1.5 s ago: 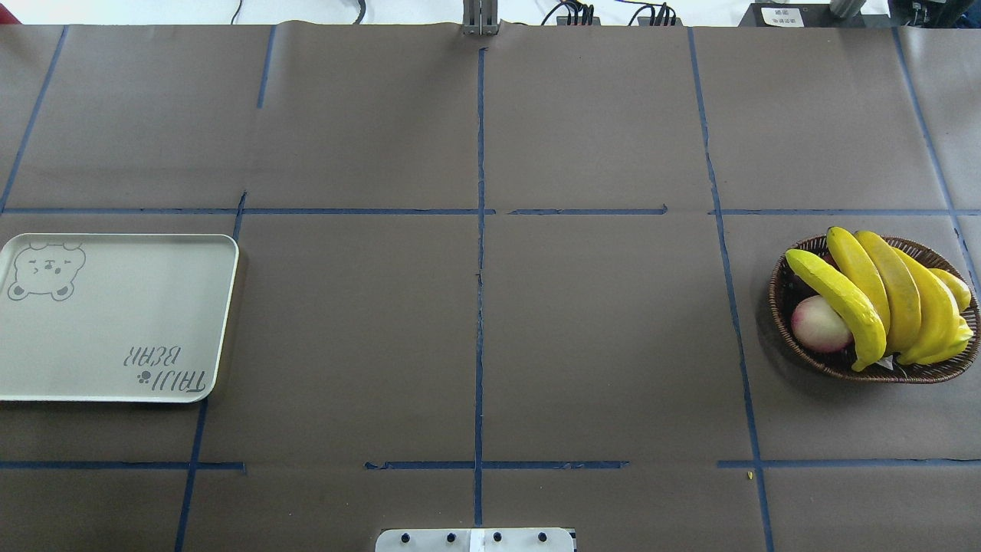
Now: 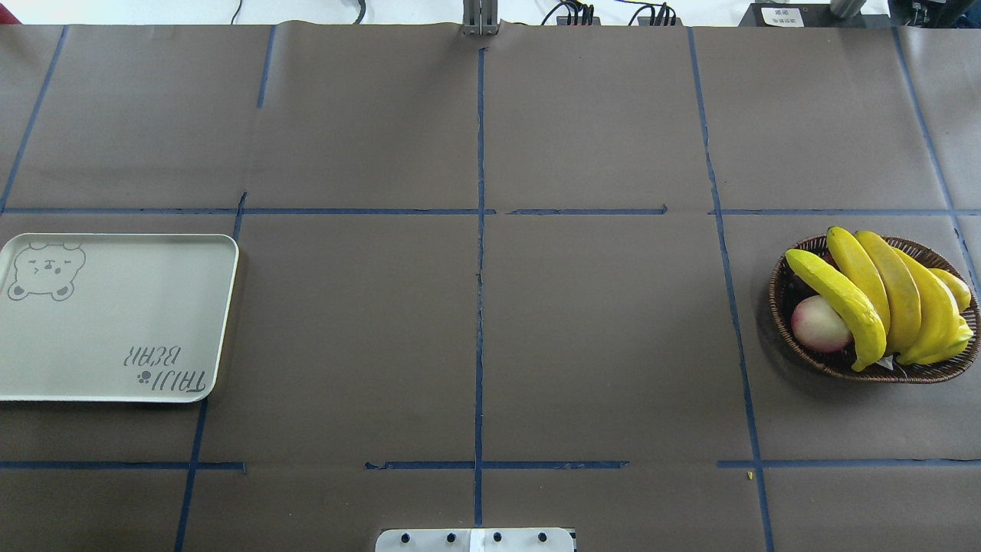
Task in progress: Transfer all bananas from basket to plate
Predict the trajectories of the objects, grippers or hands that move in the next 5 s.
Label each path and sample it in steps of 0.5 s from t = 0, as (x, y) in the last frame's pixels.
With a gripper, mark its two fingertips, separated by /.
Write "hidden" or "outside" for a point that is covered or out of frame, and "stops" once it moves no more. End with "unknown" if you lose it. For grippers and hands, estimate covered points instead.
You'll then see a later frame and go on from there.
yellow banana: (846, 304) (846, 304) (846, 304) (846, 304) (846, 304) (846, 304) (844, 294) (841, 285) (796, 258) (670, 233) (537, 235)
robot's left gripper: outside outside outside outside outside outside outside outside outside outside (73, 116)/(117, 93)
robot's right gripper: outside outside (888, 246)/(940, 242) (847, 306)/(896, 294) (832, 319)/(879, 305) (833, 321)/(877, 308) (838, 319)/(867, 310) (849, 305)/(867, 299) (813, 275)/(832, 271) (659, 223)/(678, 228) (530, 241)/(551, 249)

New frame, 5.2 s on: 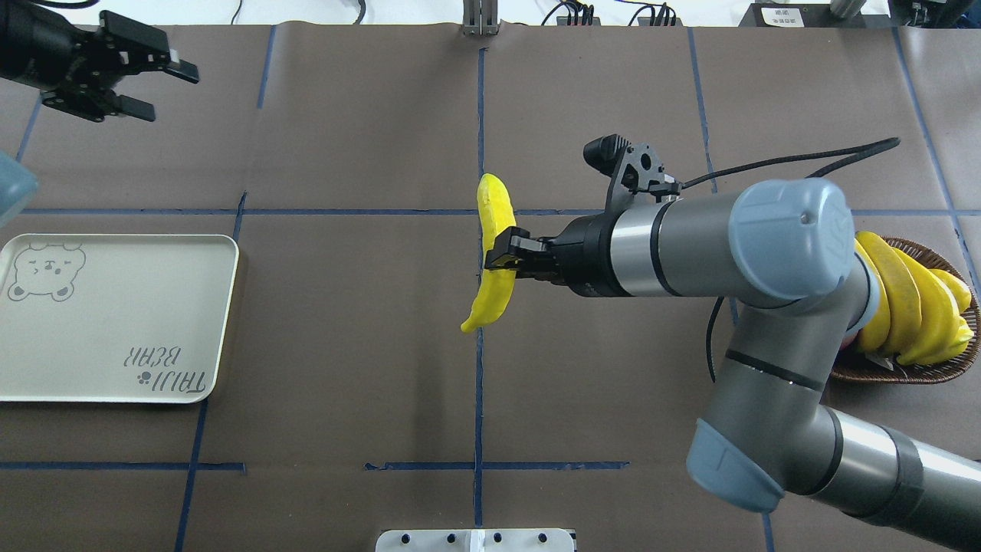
yellow banana: (495, 251) (453, 256) (443, 258) (439, 259) (439, 257) (443, 258) (434, 253) (309, 234) (135, 243) (37, 280) (31, 289)
robot's left gripper: (157, 112)/(199, 78) (312, 139)/(354, 90) (393, 177)/(438, 129) (421, 209)/(468, 163) (430, 222)/(475, 179) (448, 216)/(466, 197) (444, 213)/(460, 195) (333, 185)/(348, 170) (120, 212)/(138, 205) (34, 242)/(54, 236) (32, 253)/(52, 248)
robot's right gripper: (487, 260)/(509, 267) (441, 269)/(465, 276) (432, 271)/(456, 278) (431, 274)/(454, 280) (431, 271)/(454, 277) (430, 268)/(454, 275) (416, 260)/(477, 280) (454, 233)/(516, 256) (561, 196)/(623, 216) (584, 197)/(647, 215) (587, 199)/(650, 216)

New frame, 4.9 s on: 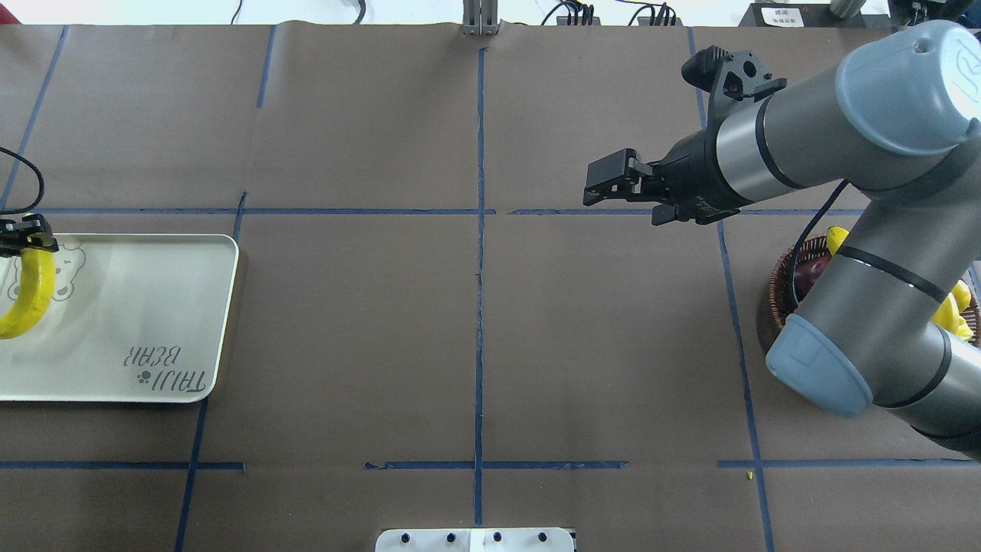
yellow banana: (29, 288) (39, 294) (49, 301) stops
curved yellow banana: (927, 302) hidden hidden (927, 302) (927, 302) (927, 302) (927, 302) (927, 302) (927, 303) (927, 303) (900, 284)
robot's left gripper: (30, 251)/(50, 245) (43, 264)/(65, 259) (20, 256)/(77, 248) outside/(53, 231) (10, 222)/(64, 216) (18, 220)/(72, 214) stops
robot's right gripper: (587, 199)/(650, 216) (590, 198)/(652, 216) (634, 194)/(695, 210) (802, 230)/(862, 230) (937, 281)/outside (952, 292)/outside (949, 295)/outside (934, 308)/outside (923, 313)/(965, 323) (926, 323)/(947, 328) (951, 306)/(970, 312)

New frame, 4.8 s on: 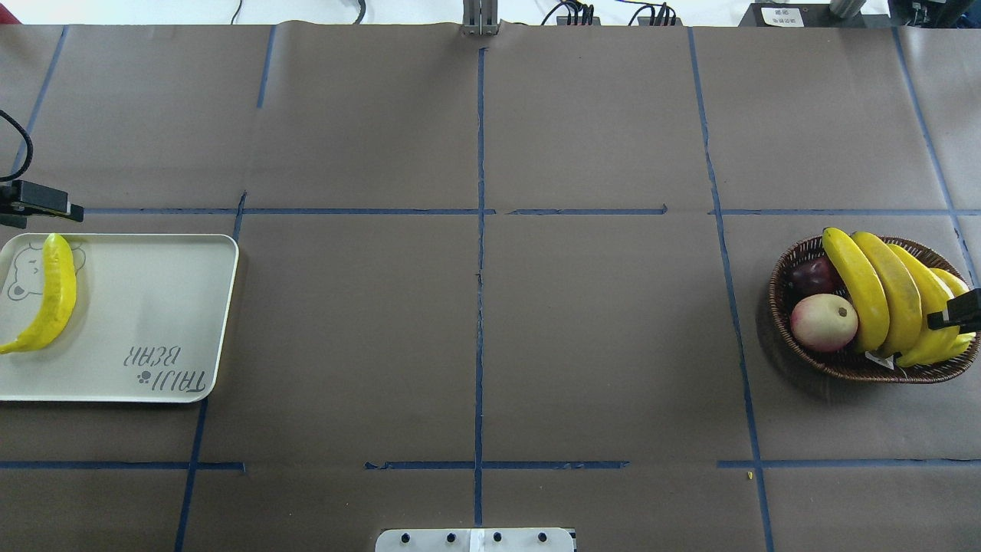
curved yellow banana: (927, 304) (867, 258) (806, 213) (730, 179) (582, 205) (520, 229) (514, 231) (511, 233) (508, 234) (463, 227) (319, 204)
robot's left gripper: (24, 221)/(77, 215) (25, 220)/(78, 214) (81, 206)/(131, 201) (240, 190)/(286, 165) (351, 197)/(397, 160) (420, 201)/(466, 158) (465, 213)/(511, 169) (482, 230)/(528, 188) (501, 220)/(522, 202) (476, 206)/(494, 189) (319, 185)/(338, 172)
robot's right gripper: (932, 321)/(952, 326) outside (911, 222)/(928, 227) (725, 202)/(744, 207) (573, 232)/(595, 233) (514, 260)/(537, 261) (503, 263)/(527, 263) (502, 263)/(525, 263) (501, 264)/(526, 264) (498, 264)/(557, 265) (532, 256)/(598, 259)

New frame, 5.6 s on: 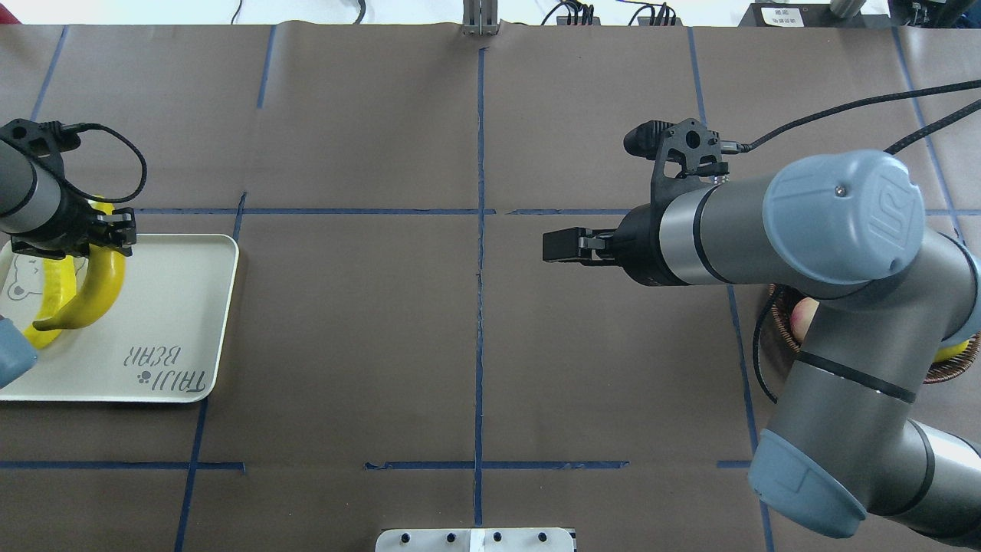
robot's left gripper: (100, 254)/(126, 249) (81, 267)/(106, 262) (73, 260)/(122, 253) (95, 248)/(160, 238) (116, 237)/(181, 227) (143, 228)/(206, 216) (155, 233)/(217, 221) (157, 235)/(219, 223) stops
robot's right gripper: (549, 253)/(616, 257) (550, 253)/(616, 257) (558, 251)/(623, 255) (631, 255)/(695, 253) (772, 273)/(833, 265) (905, 282)/(964, 265) (931, 288)/outside (910, 293)/(969, 287) (898, 304)/(955, 297) (898, 308)/(950, 301) (897, 310)/(946, 303)

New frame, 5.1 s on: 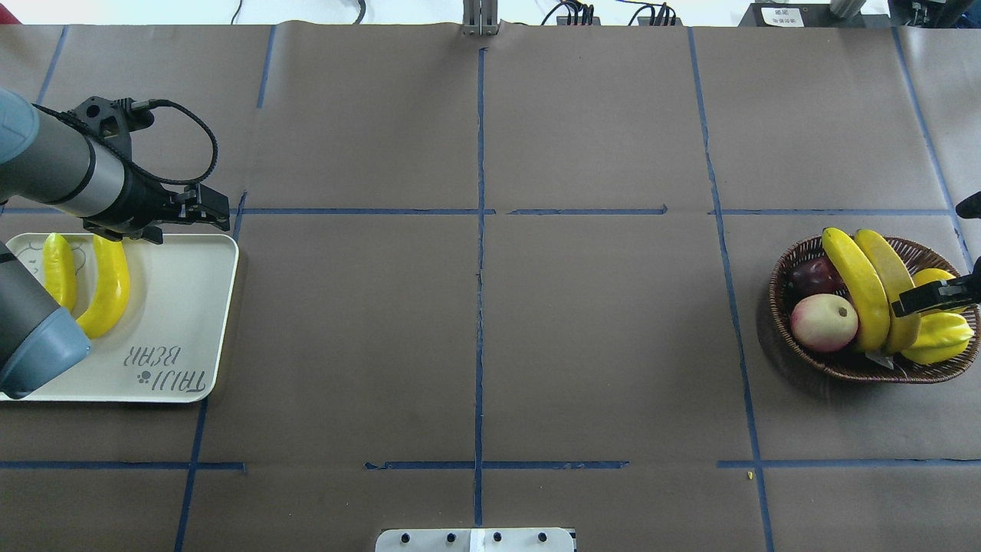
dull yellow banana: (895, 290) (895, 290) (895, 290) (896, 290) (896, 290) (899, 291) (903, 291) (920, 283) (948, 235) (870, 183) (750, 172)
robot's left gripper: (162, 236)/(224, 224) (162, 236)/(224, 224) (162, 236)/(224, 224) (163, 235)/(224, 224) (162, 236)/(224, 224) (164, 235)/(225, 223) (164, 235)/(225, 223) (165, 234)/(227, 223) (169, 232)/(231, 220) (193, 231)/(253, 218) (263, 215)/(313, 192)
robot's right gripper: (897, 310)/(946, 303) (893, 308)/(942, 301) (894, 309)/(943, 302) (893, 312)/(942, 305) (894, 314)/(941, 307) (898, 316)/(938, 310) (899, 315)/(930, 311) (911, 310)/(934, 306) outside (861, 198)/(882, 200) (642, 212)/(665, 215)

